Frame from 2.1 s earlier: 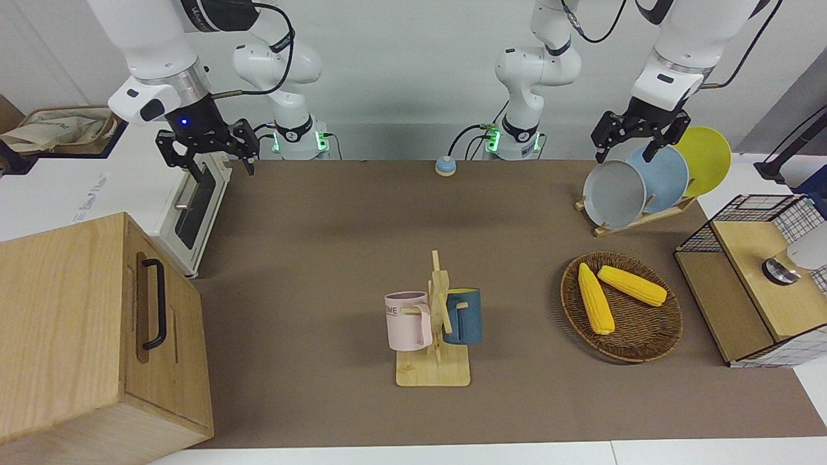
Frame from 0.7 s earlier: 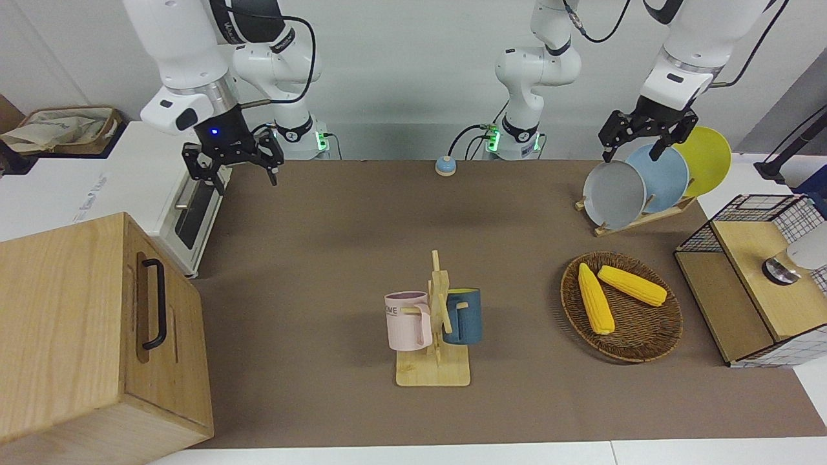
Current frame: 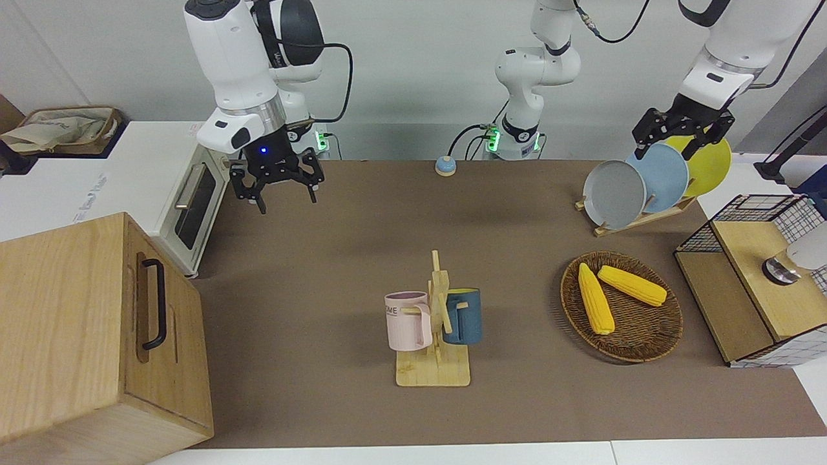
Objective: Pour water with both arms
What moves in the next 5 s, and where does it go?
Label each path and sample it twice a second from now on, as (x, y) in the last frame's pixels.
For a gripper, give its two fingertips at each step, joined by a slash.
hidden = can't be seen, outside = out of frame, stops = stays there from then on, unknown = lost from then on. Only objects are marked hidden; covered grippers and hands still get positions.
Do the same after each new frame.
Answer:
left gripper: (264, 213)/(314, 201) (295, 239)/(344, 224) (314, 265)/(361, 250) (338, 287)/(380, 267) (359, 305)/(395, 281) (368, 313)/(399, 290) (377, 322)/(403, 298) (384, 328)/(404, 306) (389, 327)/(400, 314) stops
right gripper: (638, 159)/(686, 159) (671, 158)/(718, 160) (701, 161)/(754, 165) (744, 174)/(791, 178) (779, 190)/(820, 193) (786, 209)/(822, 211) (793, 229)/(824, 229) (797, 244)/(825, 242) (795, 251)/(824, 248) (795, 256)/(821, 250) (796, 259)/(817, 248)

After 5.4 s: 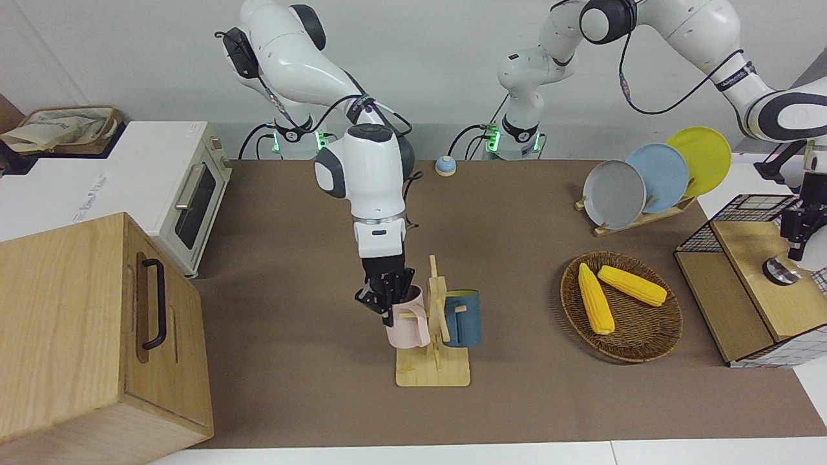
pink mug: (407, 318) (407, 318) (408, 316) (407, 315) (406, 314) (405, 314) (397, 314) (374, 314) (344, 314) (322, 288) (336, 247)
white bottle with steel base: (810, 252) (810, 252) (810, 252) (814, 250) (817, 248) (821, 244) (824, 237) (826, 227) (826, 217) (826, 198) (817, 185)
left gripper: (389, 325)/(395, 316) (389, 325)/(395, 316) (390, 324)/(397, 315) (389, 322)/(396, 313) (389, 321)/(395, 313) (387, 320)/(394, 313) (379, 320)/(385, 312) (354, 319)/(361, 310) (324, 319)/(330, 310) (300, 293)/(307, 285) (315, 252)/(322, 245)
right gripper: (797, 261)/(814, 247) (797, 261)/(814, 247) (797, 261)/(814, 247) (800, 258)/(817, 244) (802, 255)/(819, 242) (807, 249)/(824, 237) (812, 243)/(826, 231) (819, 232)/(826, 221) (822, 221)/(826, 211) (820, 203)/(826, 193) (803, 193)/(819, 182)

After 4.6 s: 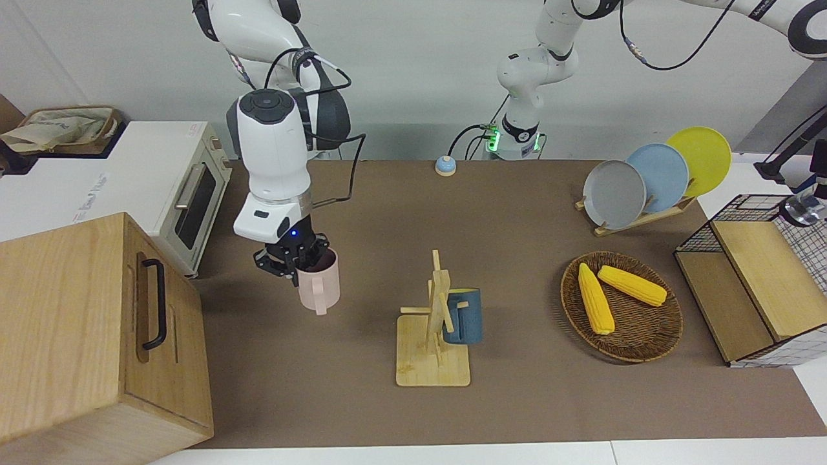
pink mug: (318, 280) (341, 239) (396, 215) (442, 199) (461, 197) (503, 214) (511, 229) stops
white bottle with steel base: (826, 194) (815, 183) (790, 171) (756, 160) (734, 157) (675, 155) (633, 154) (627, 155) (626, 155) (622, 156) (609, 159)
left gripper: (296, 285)/(302, 278) (320, 243)/(327, 237) (376, 217)/(384, 212) (423, 198)/(432, 194) (442, 196)/(451, 192) (486, 212)/(494, 210) (494, 225)/(506, 222) (485, 224)/(520, 219) (481, 222)/(521, 217) (473, 215)/(517, 213) (427, 228)/(468, 224)
right gripper: (819, 199)/(826, 189) (799, 192)/(817, 180) (766, 182)/(793, 168) (729, 172)/(763, 157) (707, 169)/(742, 155) (651, 165)/(686, 154) (611, 163)/(646, 155) (605, 164)/(640, 156) (604, 164)/(639, 156) (600, 165)/(635, 157) (587, 167)/(622, 159)

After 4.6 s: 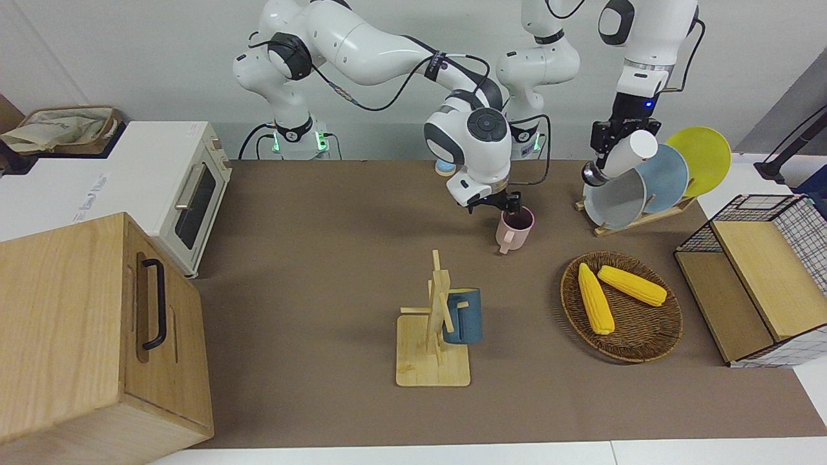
white bottle with steel base: (622, 156) (605, 160) (580, 160) (556, 159) (544, 158) (533, 160) (529, 165) (526, 171) (523, 178) (520, 183) (519, 184)
left gripper: (472, 213)/(516, 212) (416, 231)/(456, 227) (341, 240)/(385, 231) (265, 237)/(315, 225) (212, 194)/(267, 188) (206, 166)/(262, 161) stops
right gripper: (600, 165)/(634, 158) (583, 167)/(619, 160) (560, 165)/(596, 160) (537, 162)/(573, 159) (526, 160)/(561, 158) (516, 162)/(551, 159) (511, 166)/(547, 165) (508, 172)/(544, 171) (505, 178)/(541, 177) (502, 182)/(538, 181) (502, 182)/(537, 184)

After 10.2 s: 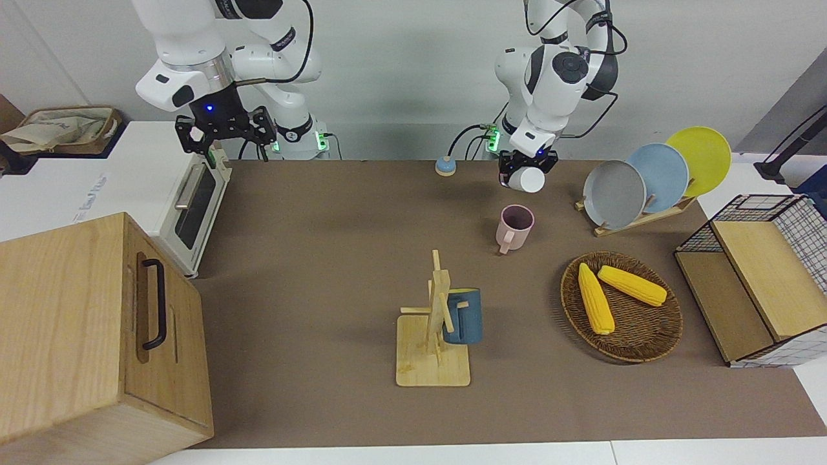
white bottle with steel base: (525, 178) (538, 176) (574, 173) (588, 169) (625, 158) (699, 155) (758, 163) (795, 178) (808, 189) (819, 212) (824, 226)
right gripper: (505, 181)/(541, 177) (519, 180)/(555, 175) (555, 180)/(590, 173) (568, 178)/(603, 169) (604, 169)/(638, 157) (675, 169)/(710, 154) (733, 177)/(766, 160) (772, 188)/(800, 172) (789, 197)/(813, 182) (800, 218)/(822, 206) (805, 231)/(826, 220)

